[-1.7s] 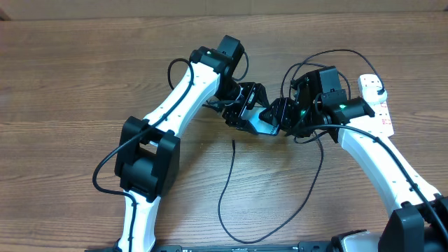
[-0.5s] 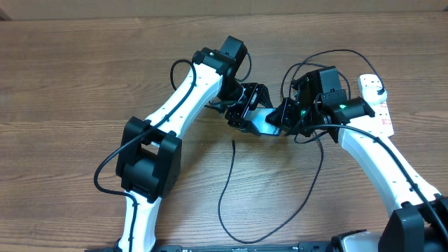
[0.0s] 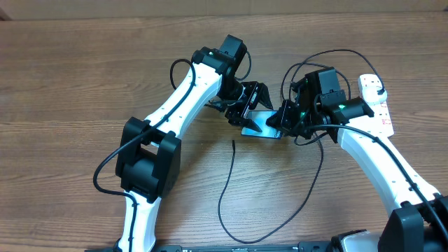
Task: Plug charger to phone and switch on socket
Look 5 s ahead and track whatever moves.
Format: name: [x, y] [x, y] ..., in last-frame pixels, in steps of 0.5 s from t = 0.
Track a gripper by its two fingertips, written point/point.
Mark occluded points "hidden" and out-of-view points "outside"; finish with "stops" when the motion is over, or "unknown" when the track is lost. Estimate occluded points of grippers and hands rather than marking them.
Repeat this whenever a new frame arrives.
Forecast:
Galaxy smartphone: [262, 124] [268, 120] [274, 116] [281, 99] [245, 76] [237, 73] [237, 72] [238, 70] [238, 69] stops
robot's left gripper: [261, 130]/[271, 108] [262, 126]/[271, 107] [240, 115]/[258, 85] [213, 88]/[230, 56] [210, 87]/[226, 52] [209, 87]/[224, 50] [210, 85]/[224, 49] [214, 85]/[229, 49] [214, 85]/[229, 48] [214, 84]/[228, 48] [215, 80]/[226, 52]
robot's right gripper: [269, 124]/[270, 124] [271, 124]/[271, 124] [277, 120]/[277, 120] [291, 99]/[291, 99] [257, 79]/[257, 79] [243, 76]/[243, 76] [241, 73]/[241, 73] [241, 73]/[241, 73] [241, 72]/[241, 72] [241, 69]/[241, 69] [242, 67]/[242, 67]

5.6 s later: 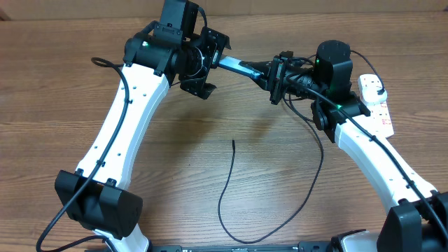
Galaxy smartphone: [237, 67] [237, 65] [237, 67] [237, 68] [237, 68] [237, 69] [215, 69] [193, 71] [179, 77] [166, 84] [159, 86]
robot's left gripper: [214, 85]/[227, 48] [214, 82]/[226, 46] [217, 70]/[223, 55] [220, 63]/[222, 57] [220, 62]/[222, 58] [220, 62]/[221, 60] [214, 63]/[215, 62] [176, 61]/[176, 60] [173, 65]/[173, 65] [162, 69]/[163, 68] [158, 71]/[159, 71]
robot's right gripper: [240, 69]/[240, 69] [241, 68]/[241, 68] [240, 69]/[240, 69] [240, 70]/[240, 70] [240, 69]/[240, 71] [239, 67]/[238, 77] [242, 50]/[237, 89] [245, 49]/[243, 84] [243, 52]/[245, 80] [248, 55]/[260, 84] [244, 117]/[275, 131]

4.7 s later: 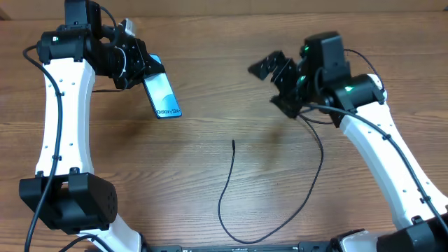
Galaxy smartphone: [160, 86] [158, 87] [157, 86] [156, 85] [156, 85] [156, 85] [156, 85] [156, 84] [157, 82] [165, 60] [168, 36]
black charger cable: [298, 140] [298, 140] [298, 140] [298, 140] [298, 140] [298, 140] [298, 140] [299, 140] [298, 136] [295, 125] [290, 116]
robot's left gripper: [161, 70]/[161, 70] [158, 71]/[158, 71] [157, 70]/[158, 70] [157, 68]/[158, 68] [157, 68]/[158, 68] [157, 68]/[158, 68] [157, 68]/[158, 67] [157, 67]/[157, 67] [157, 67]/[158, 66] [170, 42]/[170, 42] outside
robot's right gripper: [251, 74]/[272, 100] [238, 131]/[270, 141] [233, 143]/[265, 150] [225, 150]/[258, 150] [227, 154]/[256, 154] [234, 157]/[250, 156] [233, 155]/[246, 154] [239, 154]/[239, 154] [240, 148]/[240, 148] [230, 111]/[230, 111] [214, 91]/[214, 91]

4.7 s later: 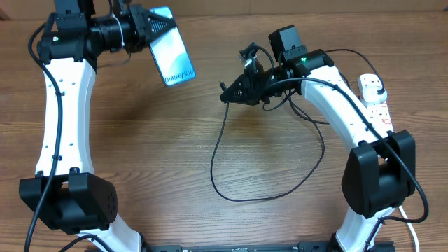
Galaxy smartphone: [169, 47] [168, 29] [167, 11] [167, 0] [169, 0] [169, 0] [167, 0] [165, 0] stops
black charger cable: [293, 119] [289, 113] [285, 108] [282, 103] [281, 102] [280, 103] [288, 111] [301, 124] [306, 130] stops
robot's left gripper: [172, 23]/[172, 23] outside outside outside outside outside outside outside stops
robot's right gripper: [223, 100]/[223, 100] [212, 80]/[212, 80] [209, 60]/[209, 60] [209, 48]/[209, 48] [205, 39]/[205, 39] [204, 43]/[204, 43] [222, 79]/[222, 79] [276, 120]/[276, 120] [265, 128]/[290, 139] [267, 127]/[286, 136] [272, 129]/[280, 132]

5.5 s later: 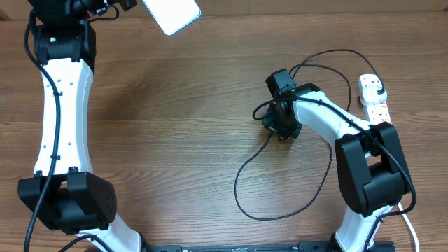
Galaxy smartphone: [164, 1] [164, 1] [164, 1] [164, 2] [165, 3] [169, 3] [179, 3] [183, 6] [187, 8] [191, 10] [194, 10]
black charger cable: [306, 130] [306, 130] [304, 129] [301, 124] [297, 119] [293, 114] [289, 112] [288, 111] stops
robot's right gripper: [274, 130]/[277, 131] [275, 129]/[277, 130] [251, 122]/[251, 122] [225, 110]/[225, 110] [222, 85]/[222, 85] [223, 72]/[223, 72] [214, 70]/[214, 70] [214, 63]/[214, 63] [215, 61]/[215, 61] stops

